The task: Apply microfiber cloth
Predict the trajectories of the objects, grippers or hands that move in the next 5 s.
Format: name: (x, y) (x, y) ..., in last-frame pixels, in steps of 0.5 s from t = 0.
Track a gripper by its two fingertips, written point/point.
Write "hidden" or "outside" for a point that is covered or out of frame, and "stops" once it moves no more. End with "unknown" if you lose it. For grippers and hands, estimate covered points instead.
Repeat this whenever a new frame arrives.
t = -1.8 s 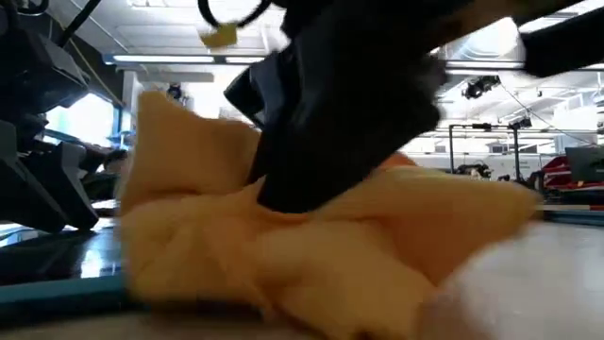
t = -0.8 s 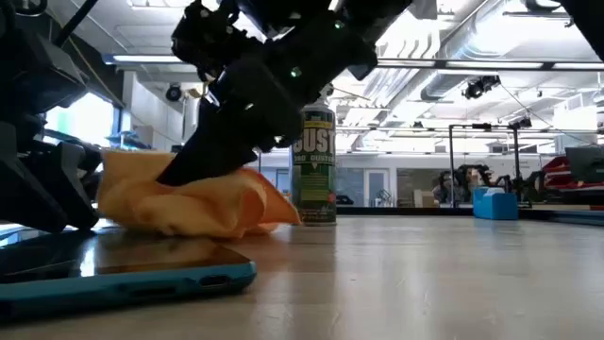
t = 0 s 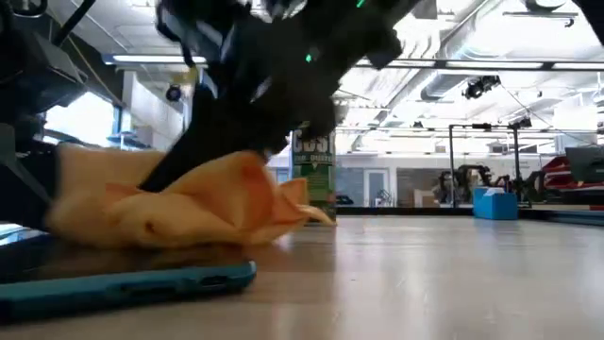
orange microfiber cloth: (177, 201) (201, 203) (190, 212) (180, 229) (133, 228) (124, 221) (184, 212) (295, 206) (375, 215) (314, 223) (386, 209)
teal smartphone: (98, 269) (105, 269) (98, 270) hidden hidden (142, 266) (184, 261) (243, 254) (254, 250) stops
left gripper: (59, 229)/(92, 226) (63, 229)/(95, 226) (61, 229)/(93, 226) (72, 199)/(104, 199) (87, 156)/(119, 159) (24, 142)/(49, 146) (74, 149)/(95, 151) (152, 172)/(164, 171) (193, 230)/(199, 225) (198, 230)/(205, 225) (198, 230)/(205, 225)
right gripper: (145, 193)/(138, 188) (170, 197)/(162, 192) (126, 195)/(112, 188) (77, 192)/(58, 181) (59, 191)/(43, 180) (28, 186)/(21, 174) (95, 168)/(86, 158) (240, 160)/(222, 152) (316, 196)/(300, 187) (269, 206)/(249, 195) (326, 184)/(307, 171)

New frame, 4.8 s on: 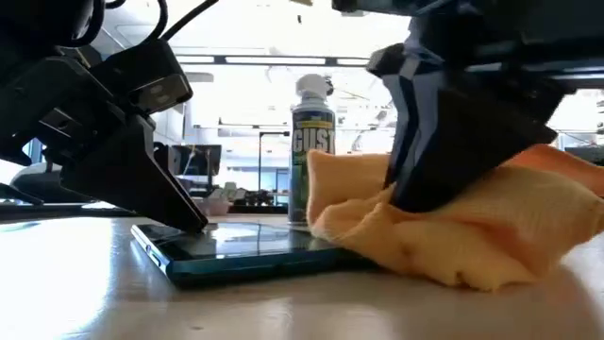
orange microfiber cloth: (460, 217) (276, 195) (413, 213) (361, 205) (308, 197) (255, 189) (245, 191) (216, 199) (229, 201) (253, 201) (193, 203)
teal smartphone: (257, 251) (257, 251) (257, 251) (241, 252) (225, 252) (210, 253) (210, 253) (220, 255) (172, 256) (109, 257) (101, 260)
left gripper: (198, 230)/(205, 225) (198, 230)/(205, 225) (198, 230)/(205, 225) (167, 232)/(174, 227) (135, 235)/(143, 229) (104, 237)/(112, 230) (109, 159)/(117, 151) (145, 217)/(155, 210) (128, 228)/(138, 222) (95, 219)/(106, 213) (95, 232)/(107, 228)
right gripper: (406, 211)/(387, 196) (206, 144)/(186, 132) (366, 205)/(349, 195) (315, 191)/(300, 182) (263, 177)/(250, 169) (211, 162)/(201, 157) (206, 173)/(196, 168) (160, 192)/(153, 187) (180, 195)/(173, 190) (218, 193)/(210, 188) (158, 196)/(151, 191)

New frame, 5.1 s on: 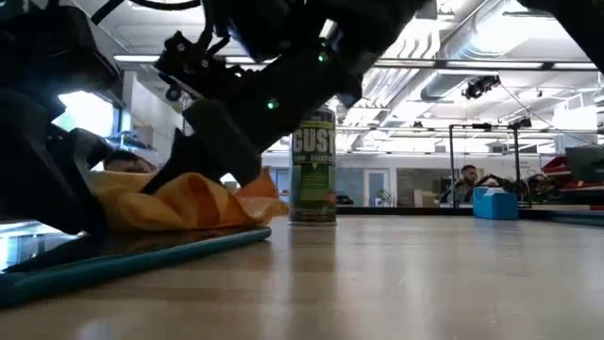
orange microfiber cloth: (181, 203) (216, 204) (195, 203) (287, 192) (391, 163) (475, 152) (478, 135) (481, 119) (469, 134) (495, 208) (491, 210)
left gripper: (94, 235)/(107, 230) (68, 232)/(92, 230) (68, 233)/(92, 230) (75, 202)/(92, 200) (99, 99)/(109, 96) (130, 20)/(140, 14) (148, 37)/(156, 31) (166, 53)/(173, 49) (179, 72)/(185, 68) stops
right gripper: (146, 196)/(140, 192) (176, 193)/(168, 187) (144, 184)/(136, 177) (248, 169)/(241, 163) (381, 125)/(372, 119) (472, 108)/(464, 103) (480, 87)/(474, 82) (489, 66)/(485, 61) (478, 85)/(474, 80) (469, 110)/(466, 91) (479, 67)/(465, 93)

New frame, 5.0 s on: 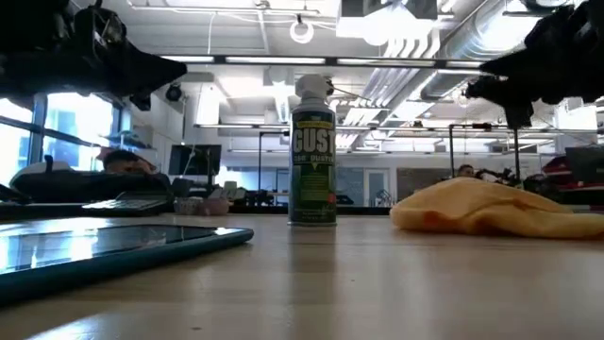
left gripper: (182, 72)/(188, 68) (178, 87)/(184, 82) (166, 88)/(172, 83) (146, 66)/(152, 62) (138, 54)/(143, 49) stops
right gripper: (479, 67)/(465, 93) (474, 70)/(465, 93) (470, 74)/(464, 94) (469, 80)/(465, 94) (468, 83)/(465, 94) stops

